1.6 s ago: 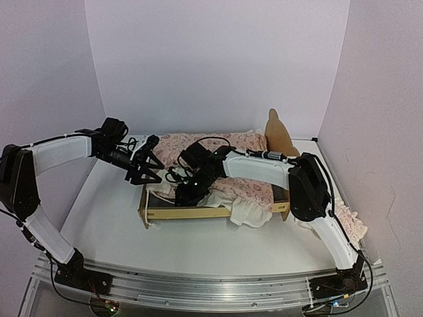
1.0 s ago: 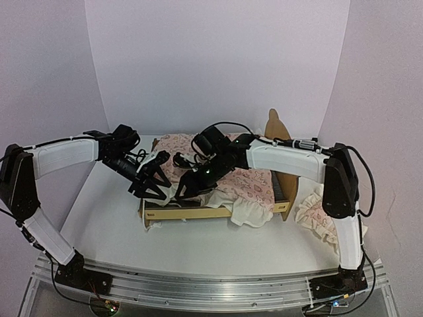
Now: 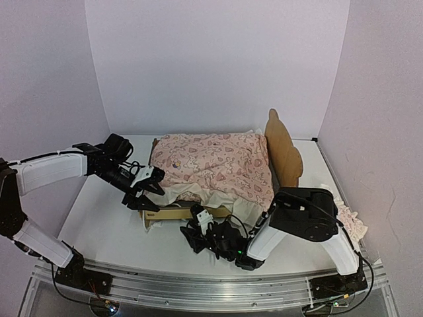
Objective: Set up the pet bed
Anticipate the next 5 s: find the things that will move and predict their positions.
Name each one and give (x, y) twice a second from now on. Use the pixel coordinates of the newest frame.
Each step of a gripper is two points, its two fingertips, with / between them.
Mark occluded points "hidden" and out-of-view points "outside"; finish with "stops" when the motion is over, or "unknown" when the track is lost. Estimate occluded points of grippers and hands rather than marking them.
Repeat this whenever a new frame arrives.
wooden pet bed frame: (223, 176) (222, 172) (221, 169) (221, 164) (224, 158) (226, 153) (226, 151) (222, 149) (217, 149) (217, 151) (218, 154)
large pink ruffled cushion with ties: (214, 173) (213, 170) (212, 168) (212, 163) (216, 156) (218, 150) (219, 148) (215, 146) (208, 146) (207, 150) (208, 152)
robot's left gripper: (163, 194)/(159, 210) (164, 193)/(160, 209) (166, 193)/(163, 209) (168, 197)/(166, 206) (169, 196)/(168, 197) (177, 182)/(178, 183) (178, 181)/(178, 182) (179, 178)/(179, 179) (172, 185)/(173, 186) (173, 188)/(173, 192) (174, 177)/(170, 185)
robot's right gripper: (181, 228)/(189, 222) (177, 214)/(185, 211) (180, 208)/(180, 208) (182, 210)/(182, 210) (183, 218)/(189, 213) (172, 200)/(185, 191) (185, 188)/(192, 184) (190, 201)/(190, 201) (179, 218)/(179, 218) (178, 224)/(178, 224) (177, 224)/(177, 224)

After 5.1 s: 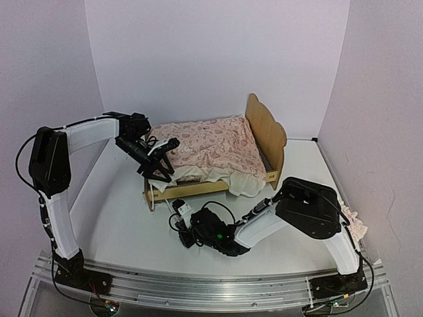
wooden pet bed frame: (218, 155) (218, 155) (219, 155) (215, 159) (215, 160) stops
large pink ruffled cushion with ties: (208, 153) (207, 153) (208, 154) (202, 159) stops
robot's left gripper: (173, 173)/(171, 181) (163, 180)/(161, 190) (157, 171)/(157, 171) (142, 187)/(141, 188) (149, 189)/(142, 204) (152, 219)/(148, 236) (157, 212)/(155, 230) (169, 211)/(165, 227) (163, 215)/(163, 215) (153, 210)/(153, 210) (151, 208)/(151, 208)
robot's right gripper: (177, 225)/(177, 225) (179, 225)/(179, 225) (185, 221)/(185, 221) (189, 228)/(189, 228) (179, 237)/(179, 237) (171, 242)/(171, 242) (171, 238)/(171, 238) (161, 237)/(161, 237) (159, 233)/(162, 229) (158, 227)/(163, 220) (151, 217)/(157, 209)

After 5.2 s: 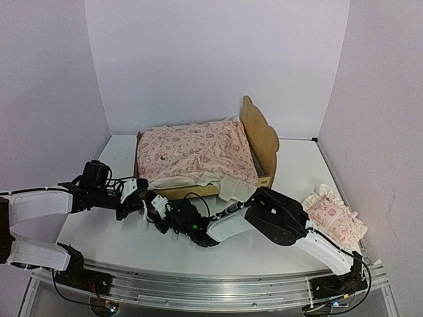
robot's left gripper: (148, 205)/(148, 205) (141, 198)/(141, 198) (141, 206)/(141, 206) (136, 217)/(133, 234) (134, 192)/(140, 194) (139, 211)/(146, 209) (142, 207)/(148, 206) (146, 216)/(147, 216) (143, 208)/(146, 208) (145, 207)/(145, 207) (143, 210)/(143, 210)
robot's right gripper: (147, 212)/(154, 204) (143, 206)/(146, 202) (149, 219)/(149, 219) (150, 225)/(150, 225) (153, 228)/(153, 228) (153, 230)/(153, 230) (153, 230)/(153, 230) (153, 230)/(153, 230) (153, 230)/(153, 230) (154, 233)/(159, 230) (160, 237)/(166, 231)

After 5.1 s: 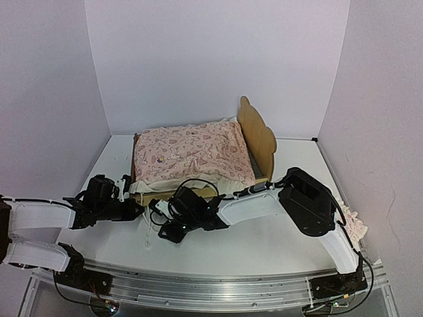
robot's left gripper: (143, 209)/(143, 209) (142, 210)/(142, 210) (141, 210)/(141, 210) (137, 206)/(144, 207) (137, 189)/(145, 192) (117, 185)/(121, 195) (126, 199)/(127, 205) (126, 200)/(127, 206) (126, 202)/(127, 208) (128, 203)/(129, 209) (130, 204)/(130, 209)
robot's right gripper: (160, 236)/(165, 231) (162, 227)/(162, 227) (146, 204)/(146, 204) (137, 201)/(137, 201) (135, 200)/(135, 200) (134, 200)/(134, 200) (134, 203)/(134, 203) (136, 210)/(136, 210) stops

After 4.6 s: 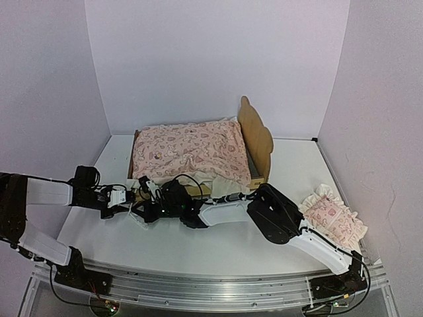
robot's left gripper: (129, 203)/(129, 209) (130, 205)/(130, 209) (130, 208)/(130, 208) (130, 207)/(130, 207) (129, 204)/(129, 204) (124, 197)/(124, 197) (109, 188)/(109, 188) (103, 182)/(103, 182) (111, 209)/(111, 209) (112, 212)/(114, 225) (119, 168)/(122, 186)
robot's right gripper: (134, 209)/(134, 209) (133, 209)/(133, 209) (134, 210)/(134, 210) (141, 219)/(147, 215) (138, 234)/(144, 224) (156, 217)/(156, 217) (176, 207)/(176, 207) (171, 206)/(171, 206) (169, 212)/(169, 212) (156, 223)/(163, 217) (193, 180)/(205, 176)

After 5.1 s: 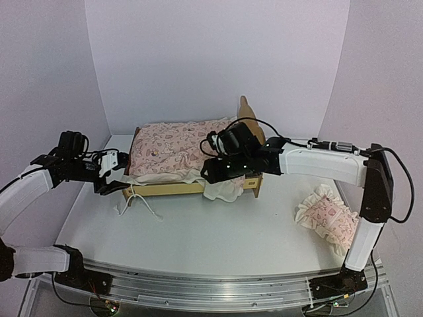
robot's left gripper: (125, 167)/(128, 185) (130, 174)/(131, 183) (127, 169)/(127, 169) (119, 166)/(119, 166) (114, 164)/(114, 164) (116, 182)/(116, 182) (117, 183)/(117, 183) (117, 181)/(117, 181) (117, 181)/(117, 181) (117, 175)/(117, 175) (115, 181)/(117, 188)
robot's right gripper: (201, 176)/(214, 173) (207, 185)/(219, 184) (221, 185)/(221, 185) (231, 169)/(231, 169) (231, 167)/(231, 167) (229, 171)/(236, 172) (179, 176)/(190, 172) (186, 173)/(197, 170) (192, 175)/(192, 175) (193, 161)/(193, 161) (195, 178)/(199, 178)

